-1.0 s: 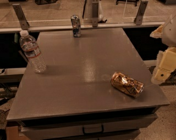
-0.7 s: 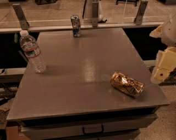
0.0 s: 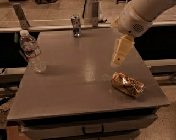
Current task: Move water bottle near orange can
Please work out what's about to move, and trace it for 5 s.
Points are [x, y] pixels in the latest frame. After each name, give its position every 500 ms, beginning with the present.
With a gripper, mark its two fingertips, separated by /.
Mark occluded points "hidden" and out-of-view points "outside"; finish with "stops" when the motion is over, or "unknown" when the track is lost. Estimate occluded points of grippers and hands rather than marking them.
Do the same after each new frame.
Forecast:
clear plastic water bottle: [33, 52] [33, 52] [33, 52] [33, 52] [33, 52] [33, 52] [33, 52] [41, 48] [49, 44] [73, 43] [96, 48]
robot gripper: [114, 65]/[111, 26] [93, 60]/[90, 22] [90, 60]/[87, 22] [68, 61]/[66, 24] [48, 62]/[48, 28] [34, 62]/[37, 34] [20, 61]/[25, 40] [29, 53]/[34, 37] [38, 44]/[42, 35] [63, 43]/[66, 34] [86, 45]/[91, 37]

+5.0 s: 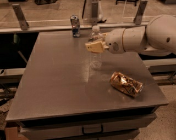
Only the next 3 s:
clear plastic water bottle: [96, 48] [115, 47] [128, 49] [127, 52] [126, 56] [125, 56] [128, 56]
robot gripper: [86, 45]/[91, 37] [105, 44]/[110, 36] [117, 46]/[123, 38] [116, 50]/[122, 42] [115, 54]/[120, 45] [114, 62]/[123, 44] [117, 68]/[131, 40]

